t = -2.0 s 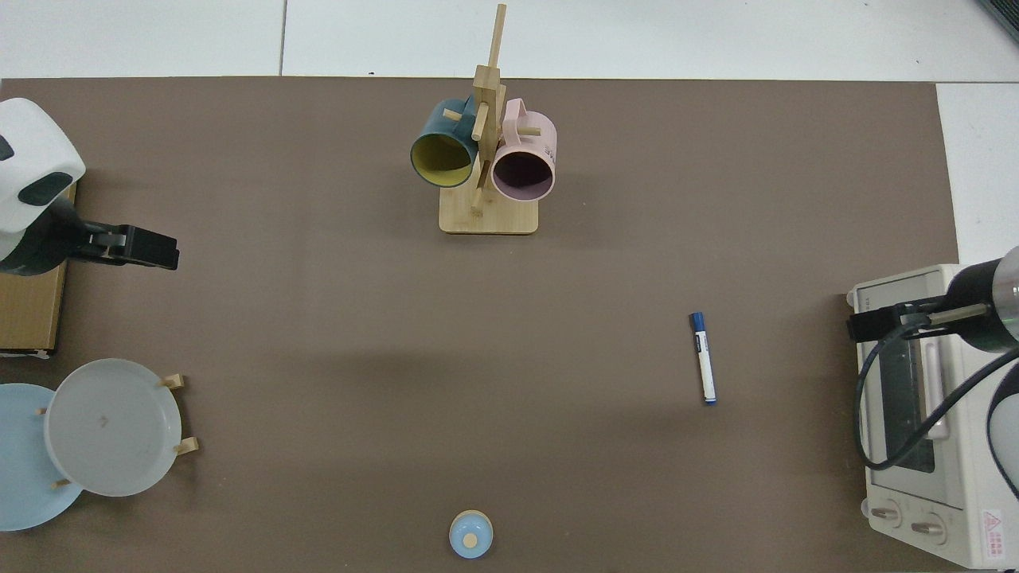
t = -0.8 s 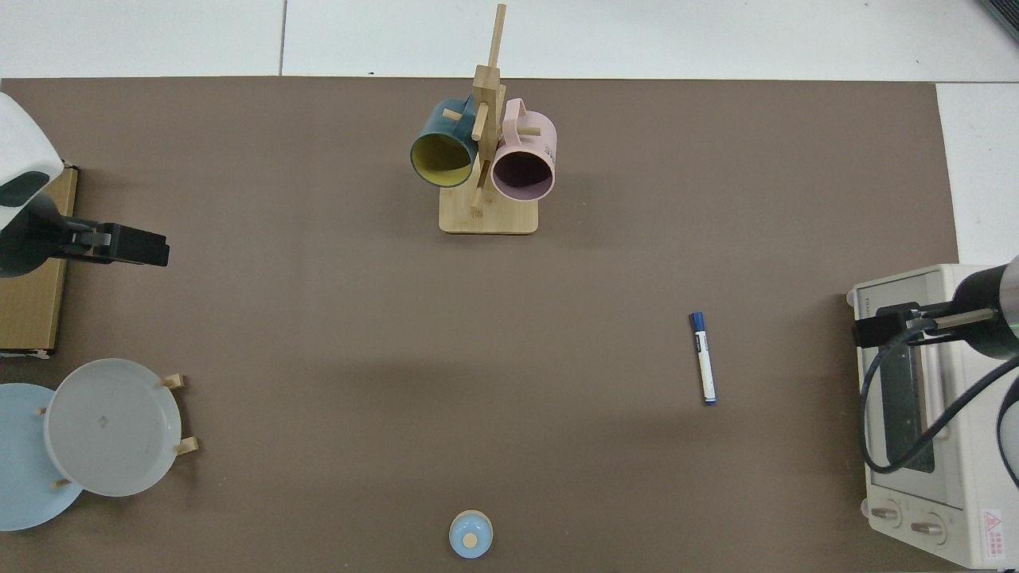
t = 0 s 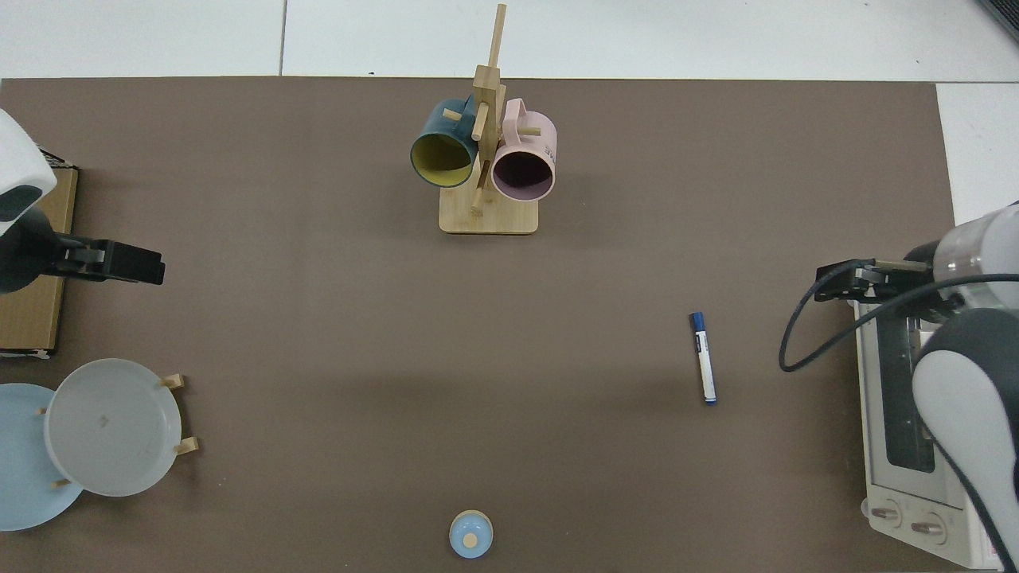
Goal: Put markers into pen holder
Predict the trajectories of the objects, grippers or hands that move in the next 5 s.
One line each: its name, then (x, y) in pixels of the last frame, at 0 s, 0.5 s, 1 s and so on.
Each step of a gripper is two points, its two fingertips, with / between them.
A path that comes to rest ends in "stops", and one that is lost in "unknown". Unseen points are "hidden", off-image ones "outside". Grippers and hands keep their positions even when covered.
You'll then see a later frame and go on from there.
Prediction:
blue-capped white marker: (702, 358) (702, 358) (702, 358) (702, 358) (702, 358) (708, 357) (679, 336) (576, 320) (469, 312) (430, 300) (420, 301)
robot's left gripper: (158, 274)/(70, 267) (169, 287)/(82, 278) (173, 295)/(87, 286) (208, 314)/(127, 290) (225, 337)/(161, 286) (220, 345)/(182, 273) (218, 345)/(202, 264) (234, 351)/(229, 267) (298, 358)/(297, 274) (363, 358)/(357, 277) (383, 340)/(379, 291)
robot's right gripper: (895, 309)/(819, 294) (814, 333)/(746, 331) (770, 328)/(711, 331) (744, 337)/(690, 340) (725, 343)/(688, 345) (713, 341)/(704, 341) (687, 323)/(679, 319) (588, 310)/(580, 301) (476, 316)/(473, 304) (447, 309)/(447, 296) (440, 309)/(440, 296)

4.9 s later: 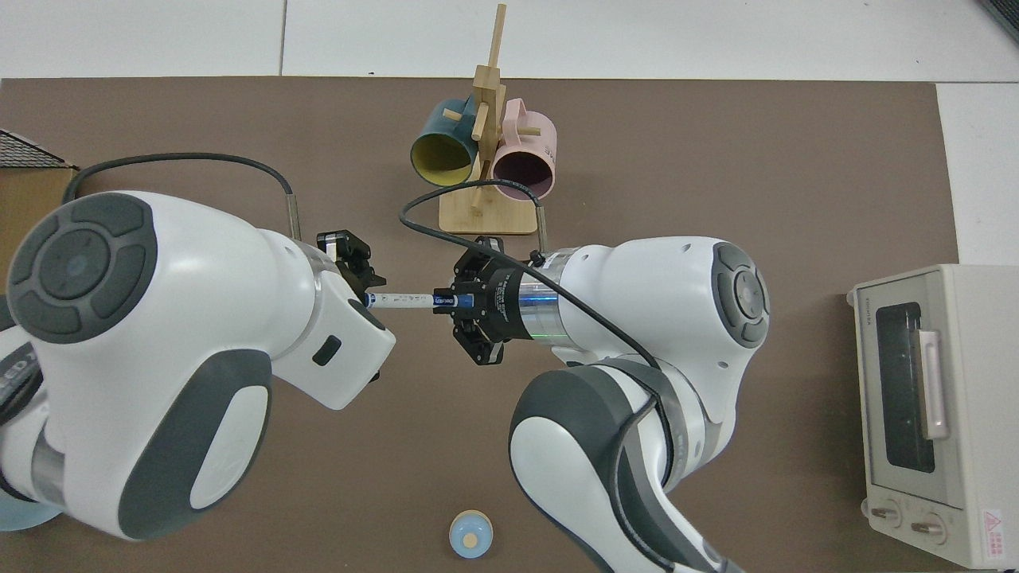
blue-capped white marker: (420, 301) (419, 304) (420, 310) (287, 296) (137, 284) (2, 273) hidden hidden hidden hidden hidden
robot's left gripper: (383, 348)/(378, 284) (380, 313)/(379, 298) (379, 319)/(377, 304) (265, 316)/(262, 301) (71, 284)/(70, 267) outside outside outside outside outside outside
robot's right gripper: (439, 310)/(440, 297) (438, 313)/(438, 299) (449, 330)/(442, 272) (526, 354)/(471, 311) (692, 307)/(621, 294) (824, 253)/(748, 269) (899, 277)/(817, 291) (924, 297)/(841, 308) (934, 300)/(850, 310) stops

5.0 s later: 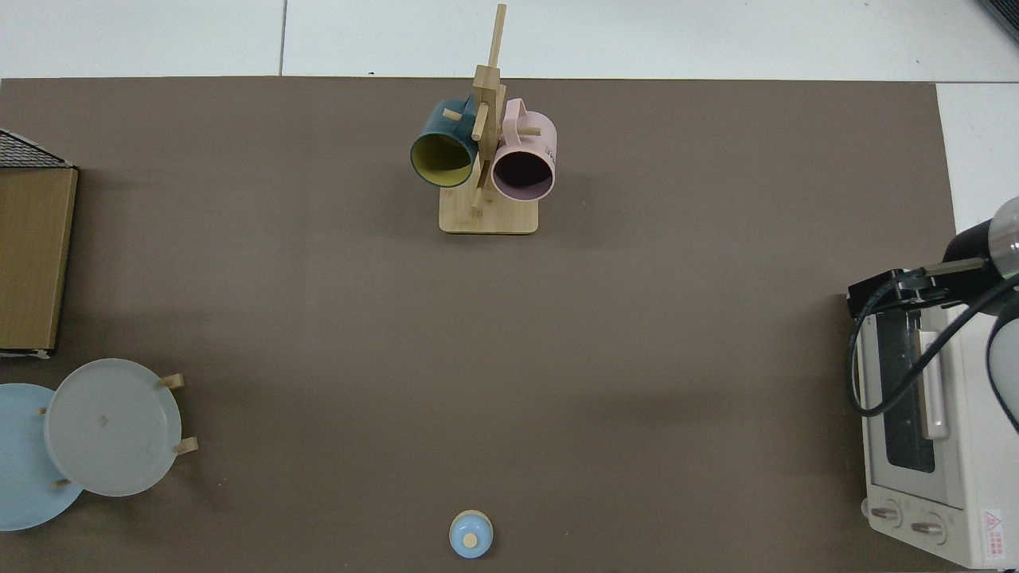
robot's left gripper: outside outside (32, 264)/(42, 189) (210, 312)/(168, 258) (214, 292)/(155, 249) (195, 273)/(118, 247) (151, 295)/(63, 286) (165, 292)/(79, 285) (171, 290)/(88, 283) (182, 291)/(97, 288) (172, 290)/(86, 287)
robot's right gripper: (940, 300)/(856, 309) (940, 300)/(856, 309) (940, 300)/(856, 309) (939, 303)/(861, 305) (950, 289)/(870, 299) (951, 290)/(871, 298) (948, 288)/(868, 297) (950, 288)/(870, 297) (951, 288)/(870, 297) (951, 288)/(870, 297) (953, 271)/(872, 280)

